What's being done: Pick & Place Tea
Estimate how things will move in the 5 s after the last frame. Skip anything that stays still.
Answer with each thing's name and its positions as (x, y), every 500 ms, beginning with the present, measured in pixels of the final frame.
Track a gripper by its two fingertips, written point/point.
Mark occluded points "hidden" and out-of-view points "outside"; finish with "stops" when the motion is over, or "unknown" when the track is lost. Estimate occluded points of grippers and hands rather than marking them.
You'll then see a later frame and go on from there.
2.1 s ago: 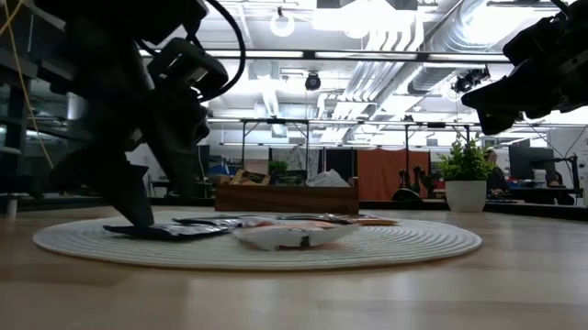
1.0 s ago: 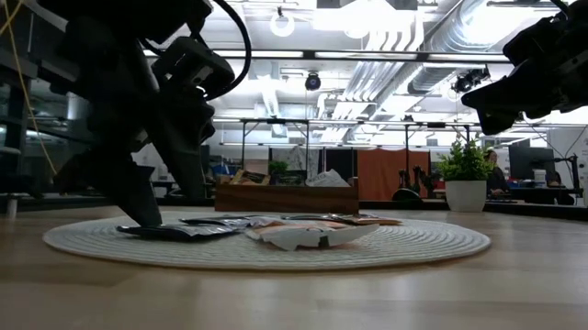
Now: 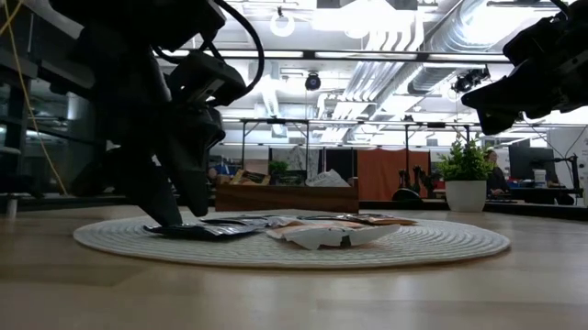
dark foil tea packet: (205, 231) (210, 231) (210, 230) (165, 224) (203, 171) (239, 128) (266, 128) (286, 134) (298, 147) (296, 171) (297, 175)
orange and white tea packet: (333, 234) (338, 234) (363, 233) (257, 233) (235, 231) (218, 230) stops
round white woven placemat: (291, 238) (300, 238) (323, 237) (277, 231) (270, 230) (265, 230) stops
robot's left gripper: (150, 266)/(171, 255) (158, 269)/(174, 262) (171, 276)/(172, 275) (158, 232)/(158, 232) (194, 160)/(194, 160) (234, 102)/(234, 102) (261, 101)/(261, 101) (277, 115)/(277, 115) (282, 144)/(282, 144) (284, 164)/(284, 164) (285, 173)/(285, 173)

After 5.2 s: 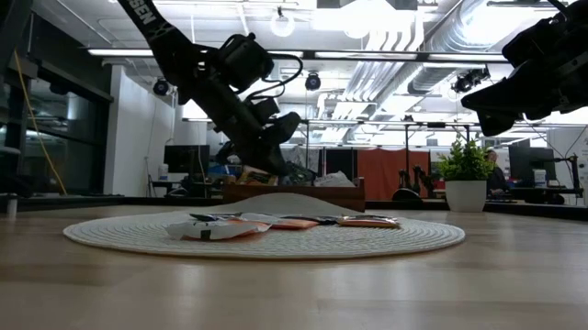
robot's left gripper: (283, 174)/(286, 174) (277, 169)/(293, 165) (266, 137)/(283, 132) (235, 116)/(249, 106) (195, 125)/(187, 116) (189, 141)/(173, 142) (195, 156)/(166, 168) (207, 179)/(174, 203) (215, 179)/(187, 206) (209, 209)/(176, 240) (214, 211)/(184, 245)

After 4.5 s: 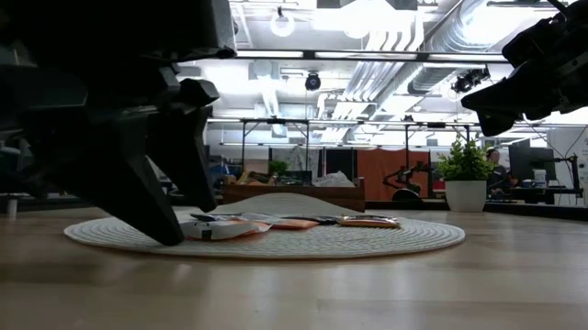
orange and white tea packet: (219, 230) (227, 229) (231, 227) (234, 226) (237, 225) (216, 206) (218, 104) (259, 84) (310, 88) (342, 105) (348, 123)
round white woven placemat: (265, 230) (271, 228) (273, 226) (275, 225) (277, 224) (271, 222) stops
robot's left gripper: (209, 209)/(176, 240) (214, 211)/(184, 245) (216, 193)/(191, 224) (222, 206)/(199, 238) (215, 228)/(207, 238) (191, 221)/(191, 221) (192, 102)/(192, 102) outside (334, 41)/(334, 41) (334, 96)/(334, 96) (346, 117)/(346, 117)

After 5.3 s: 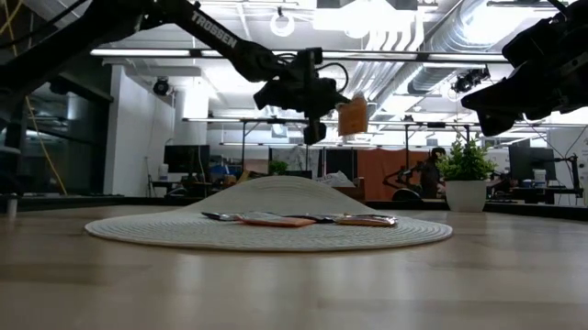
orange and white tea packet: (353, 115) (344, 129) (334, 142) (335, 147) (338, 138) (324, 117) (322, 106) (330, 101) (337, 95) stops
robot's left gripper: (348, 104)/(348, 104) (337, 122)/(337, 122) (331, 131)/(331, 131) (332, 135)/(332, 135) (335, 125)/(335, 125) (314, 103)/(314, 103) (321, 95)/(321, 95) (333, 93)/(333, 93) stops
robot's right gripper: (464, 103)/(463, 104) (464, 103)/(463, 104) (464, 103)/(463, 104) (464, 103)/(463, 104) (464, 103)/(463, 104) (464, 103)/(463, 104) (464, 103)/(463, 104) (451, 107)/(451, 108) (443, 93)/(443, 94) (423, 101)/(424, 109) (369, 80)/(376, 109)

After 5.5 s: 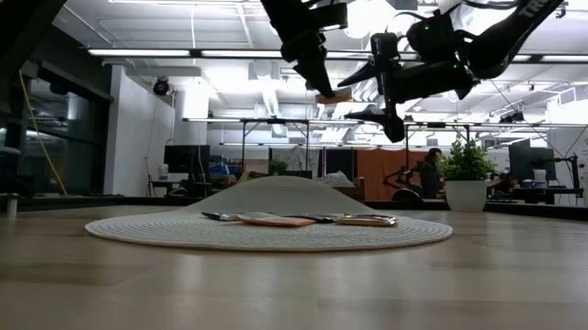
orange and white tea packet: (334, 95) (334, 95) (335, 95) (335, 96) (337, 107) (339, 118) (346, 131) (337, 151) (337, 171) (339, 182) (340, 183)
robot's right gripper: (337, 86)/(342, 115) (340, 89)/(344, 111) (341, 96)/(344, 111) (343, 102)/(343, 103) (342, 103)/(342, 103) (348, 113)/(348, 113) (351, 121)/(351, 121) (341, 133)/(341, 133) (338, 158)/(338, 158) (335, 172)/(335, 172) (338, 176)/(338, 176)

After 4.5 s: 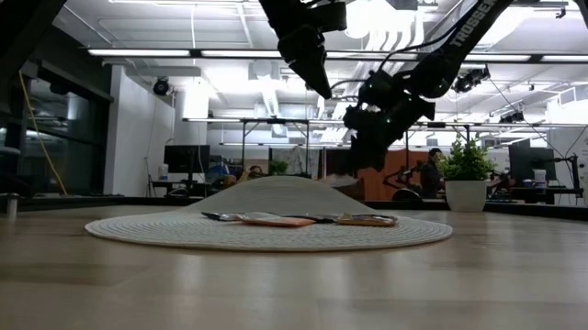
robot's left gripper: (328, 97)/(327, 98) (328, 97)/(327, 98) (328, 97)/(326, 98) (328, 97)/(326, 98) (326, 98)/(325, 99) (321, 100)/(320, 102) (321, 100)/(320, 102) (321, 100)/(320, 102) (321, 100)/(320, 102) (299, 111)/(298, 112) (288, 118)/(289, 117)
robot's right gripper: (335, 172)/(335, 172) (338, 176)/(338, 176) (336, 174)/(336, 174) (337, 175)/(340, 178) (331, 157)/(334, 161) (329, 155)/(329, 155) (345, 183)/(345, 183) (342, 182)/(342, 182) (338, 174)/(338, 174) (354, 142)/(354, 142) (382, 144)/(382, 144)

